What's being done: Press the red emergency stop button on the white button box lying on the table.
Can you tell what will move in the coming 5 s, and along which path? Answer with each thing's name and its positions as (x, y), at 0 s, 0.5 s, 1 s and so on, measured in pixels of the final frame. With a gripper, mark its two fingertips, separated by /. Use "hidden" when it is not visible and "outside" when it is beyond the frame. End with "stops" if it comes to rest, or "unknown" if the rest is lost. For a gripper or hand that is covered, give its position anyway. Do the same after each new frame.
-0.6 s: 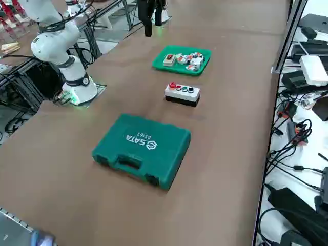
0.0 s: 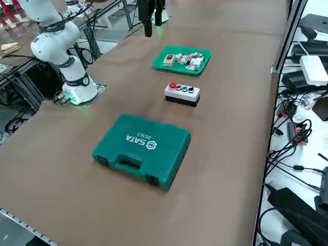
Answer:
gripper: (148, 37)/(159, 26) (148, 38)/(159, 27) (149, 38)/(160, 27) (150, 38)/(160, 28) (150, 41)/(157, 34) (152, 41)/(152, 41) (156, 51)/(156, 50) (167, 67)/(168, 67) (170, 79)/(171, 79) (172, 81)/(172, 81) (173, 84)/(173, 84)

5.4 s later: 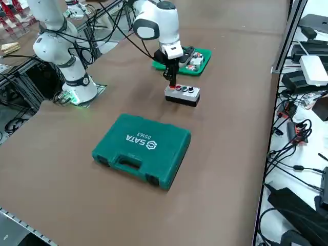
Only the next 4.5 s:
gripper: (173, 85)/(173, 85) (173, 85)/(174, 85) (175, 84)/(175, 84) (175, 84)/(175, 84) (172, 81)/(172, 81) (172, 66)/(173, 65) (160, 57)/(171, 48) (149, 38)/(163, 28) (141, 37)/(153, 26) (144, 38)/(154, 27)

